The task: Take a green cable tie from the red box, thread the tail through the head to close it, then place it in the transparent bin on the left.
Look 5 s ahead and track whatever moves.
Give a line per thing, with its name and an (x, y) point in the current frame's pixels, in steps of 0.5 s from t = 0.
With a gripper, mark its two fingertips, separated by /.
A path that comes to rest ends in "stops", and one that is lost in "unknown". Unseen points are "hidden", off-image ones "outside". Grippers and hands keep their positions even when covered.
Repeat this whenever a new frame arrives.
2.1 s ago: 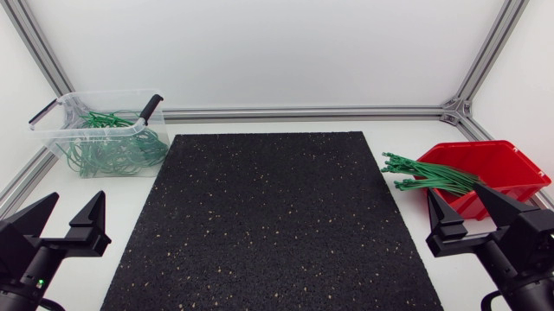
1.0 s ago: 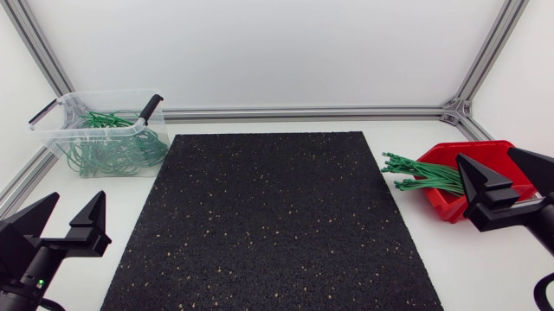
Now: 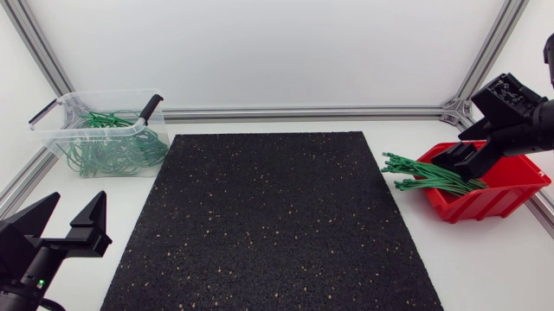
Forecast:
robot's right gripper: (427, 163)/(457, 138) (429, 184)/(441, 152) (423, 200)/(424, 168) (416, 196)/(416, 177) (416, 194)/(415, 186) (423, 205)/(423, 202) (428, 206)/(427, 189) (421, 208)/(419, 189) (421, 209)/(419, 190) (423, 220)/(421, 200) (422, 210)/(420, 192)

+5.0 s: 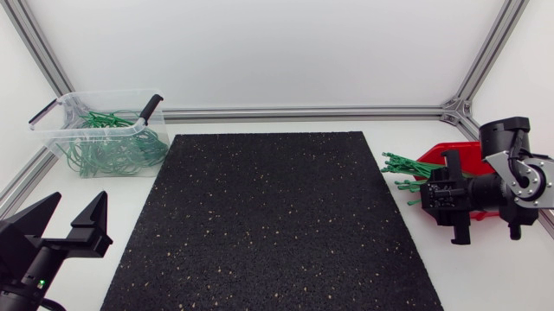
green cable tie: (446, 192) (447, 197) (449, 195) (451, 192) (454, 188) (445, 193) (396, 228) (347, 245) (324, 245) (306, 241) (298, 236)
robot's left gripper: (62, 194)/(111, 193) (62, 194)/(111, 193) (62, 194)/(111, 193) (62, 194)/(111, 193) (64, 193)/(113, 193) (71, 193)/(119, 194) (82, 192)/(128, 197) (89, 198)/(135, 204) (126, 195)/(159, 208) (176, 180)/(194, 199) (232, 165)/(240, 179)
robot's right gripper: (422, 210)/(420, 192) (421, 210)/(420, 203) (425, 202)/(424, 200) (430, 199)/(430, 199) (433, 165)/(433, 165) (403, 172)/(403, 172) (341, 213)/(341, 213) (303, 213)/(303, 213) (286, 219)/(286, 219) (277, 198)/(277, 198) (272, 185)/(272, 185)

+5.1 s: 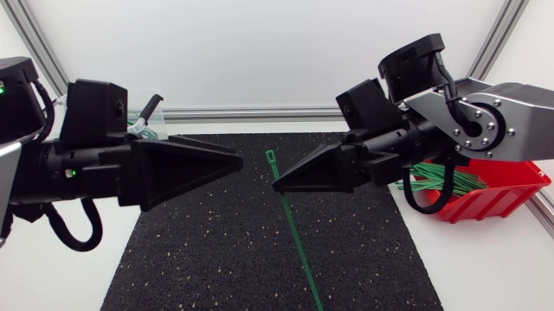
green cable tie: (296, 235) (289, 224) (290, 225) (289, 227) (286, 227) (282, 228) (277, 228) (264, 222) (244, 211) (233, 210) (226, 211)
robot's left gripper: (238, 154)/(245, 164) (273, 161)/(286, 165) (272, 153)/(278, 153) (276, 157)/(279, 157) (279, 157)/(282, 157) (280, 155)/(280, 155) (279, 154)/(279, 154) (270, 144)/(270, 144) (241, 127)/(241, 127) (232, 126)/(232, 126) (222, 123)/(222, 123)
robot's right gripper: (270, 189)/(270, 189) (268, 168)/(268, 168) (269, 168)/(269, 168) (270, 167)/(270, 167) (268, 170)/(268, 170) (266, 171)/(266, 171) (261, 172)/(261, 172) (261, 176)/(263, 173) (277, 206)/(287, 179) (293, 215)/(306, 176) (277, 184)/(283, 136)

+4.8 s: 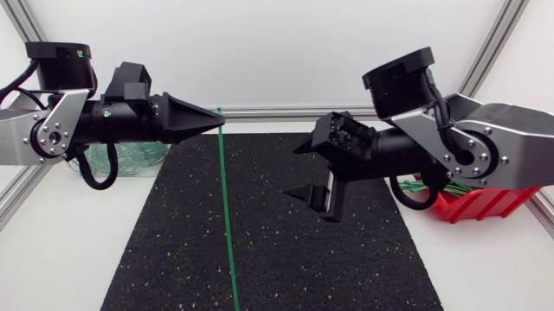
green cable tie: (228, 211) (222, 213) (221, 216) (224, 218) (226, 220) (228, 221) (229, 222) stops
robot's left gripper: (225, 122)/(225, 122) (222, 120)/(222, 120) (221, 126)/(221, 125) (223, 128)/(223, 128) (229, 133)/(229, 132) (232, 134)/(232, 134) (232, 135)/(232, 135) (236, 137)/(236, 137) stops
robot's right gripper: (281, 195)/(291, 151) (266, 188)/(261, 139) (238, 230)/(215, 195) (238, 268)/(209, 245) (236, 291)/(211, 278) (229, 290)/(218, 285) (230, 288)/(225, 286) (233, 291)/(225, 287) (236, 291)/(222, 285) (232, 291)/(226, 288) (230, 295)/(226, 293)

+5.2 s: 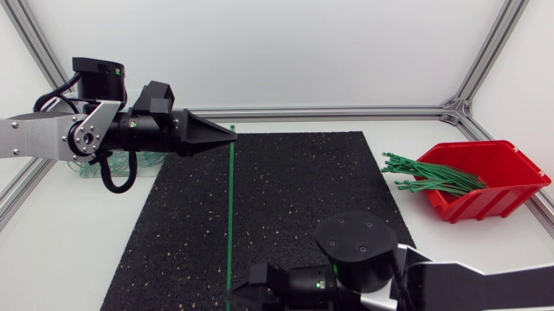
green cable tie: (230, 225) (230, 226) (230, 227) (230, 227) (230, 227) (229, 229) (227, 230) (228, 231) (229, 232) (229, 233) (230, 238)
robot's right gripper: (229, 295)/(226, 294) (230, 294)/(224, 292) (231, 293)/(224, 290) (233, 290)/(226, 286) (234, 289)/(226, 286) (225, 289)/(218, 287) (233, 298)/(226, 297) (232, 296)/(225, 295) (227, 292)/(222, 291) (222, 295)/(222, 295) (207, 288)/(207, 288)

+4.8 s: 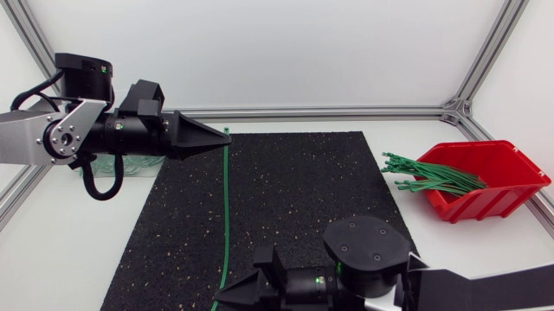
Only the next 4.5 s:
green cable tie: (227, 233) (234, 244) (240, 253) (238, 254) (237, 255) (243, 225) (245, 197) (251, 190) (257, 189) (263, 188)
robot's left gripper: (232, 143)/(232, 142) (233, 158)/(233, 157) (242, 163)/(242, 163) (253, 166)/(253, 166) (254, 171)/(254, 171) (249, 163)/(249, 163) (246, 154)/(246, 154) (246, 150)/(246, 150) (255, 152)/(255, 152) (256, 146)/(256, 146)
robot's right gripper: (214, 296)/(214, 296) (222, 302)/(222, 302) outside outside (218, 295)/(218, 295) (221, 238)/(221, 238) (217, 156)/(217, 156) (230, 139)/(230, 139) (236, 141)/(236, 141) (239, 149)/(239, 149)

